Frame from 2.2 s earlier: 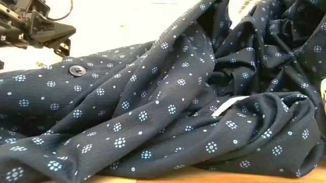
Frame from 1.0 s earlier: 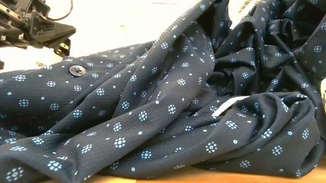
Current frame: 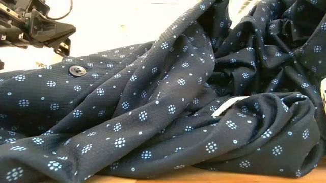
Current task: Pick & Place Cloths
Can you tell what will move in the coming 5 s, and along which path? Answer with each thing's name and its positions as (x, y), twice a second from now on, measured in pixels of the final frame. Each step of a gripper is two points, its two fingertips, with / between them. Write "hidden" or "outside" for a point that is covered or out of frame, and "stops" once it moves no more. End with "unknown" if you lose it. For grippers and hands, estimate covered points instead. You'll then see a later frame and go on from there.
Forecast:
robot's left gripper: (76, 31)/(76, 30) (76, 30)/(76, 30) (76, 29)/(76, 29) (77, 5)/(77, 4) outside outside outside outside outside outside (218, 25)/(224, 10)
robot's right gripper: (251, 63)/(250, 63) (251, 63)/(250, 63) (250, 63)/(250, 64) (250, 55)/(250, 55) (250, 61)/(250, 62) (250, 61)/(250, 61) (250, 61)/(250, 62) (251, 61)/(250, 62) stops

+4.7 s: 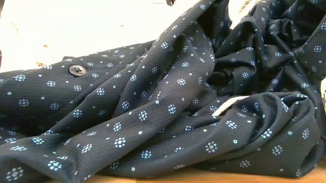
navy patterned shirt: (188, 99) (188, 99) (188, 100) (188, 100) (154, 81) (120, 62) (77, 36) (50, 20) (94, 26) (110, 37) (111, 46)
robot's left gripper: outside (224, 43)/(229, 32) (226, 71)/(231, 65) (227, 32)/(227, 32) outside outside outside outside outside outside (143, 12)/(143, 12)

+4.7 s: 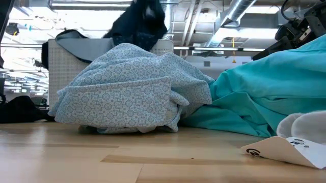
navy patterned shirt: (112, 42) (110, 49) (110, 53) (110, 53) (110, 53) (110, 47) (110, 39) (111, 32) (122, 48) hidden (133, 46)
robot's left gripper: outside (135, 33)/(135, 33) (123, 60)/(124, 59) (130, 24)/(132, 17) (136, 4)/(127, 4) (132, 42)/(124, 53) (130, 41)/(130, 41) outside (130, 24)/(130, 24) (138, 54)/(138, 54) (132, 21)/(135, 15)

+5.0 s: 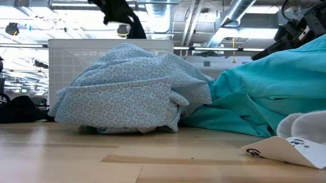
robot's left gripper: (132, 21)/(135, 15) (109, 36)/(117, 32) (105, 45)/(113, 38) (66, 33)/(81, 28) (54, 42)/(70, 34) (50, 54)/(66, 47) (64, 55)/(75, 47) (86, 30)/(86, 30) outside outside outside
robot's right gripper: (251, 64)/(250, 64) (251, 64)/(250, 64) (251, 64)/(250, 64) (251, 64)/(250, 64) (251, 64)/(250, 65) (251, 64)/(250, 65) (251, 64)/(250, 65) (251, 64)/(250, 65) (250, 57)/(249, 57) (257, 11)/(255, 14) outside

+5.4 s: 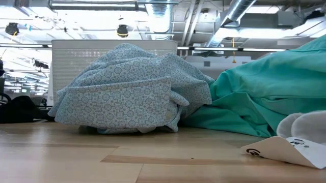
mint green garment: (270, 93) (270, 93) (270, 93) (270, 93) (270, 93) (270, 93) (270, 93) (270, 93) (272, 82) (273, 75) (273, 78)
bright blue cloth: hidden hidden hidden hidden hidden hidden hidden hidden (283, 23) (277, 23) (275, 31)
robot's left gripper: outside outside (63, 4)/(63, 4) (64, 32)/(64, 32) (65, 15)/(65, 15) (80, 22)/(80, 22) (82, 29)/(82, 29) (79, 20)/(79, 19) (77, 8)/(77, 8) stops
robot's right gripper: outside outside outside outside/(302, 6) outside outside outside/(320, 90) outside (292, 29)/(292, 30) outside (279, 34)/(280, 40)

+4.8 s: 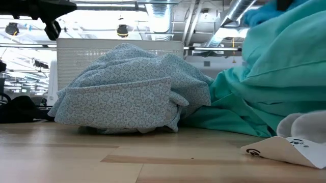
mint green garment: (273, 77) (272, 80) (271, 82) stops
bright blue cloth: (275, 31) hidden hidden hidden hidden (244, 41) (242, 48) (240, 58) hidden hidden hidden
robot's right gripper: (278, 21)/(279, 25) (283, 50)/(281, 58) (290, 80)/(281, 83) (292, 78)/(273, 77) (287, 83)/(286, 83) (236, 9)/(236, 9) (238, 4)/(238, 4) (245, 33)/(245, 33) (253, 73)/(253, 73) (261, 89)/(267, 87) (237, 57)/(251, 64)

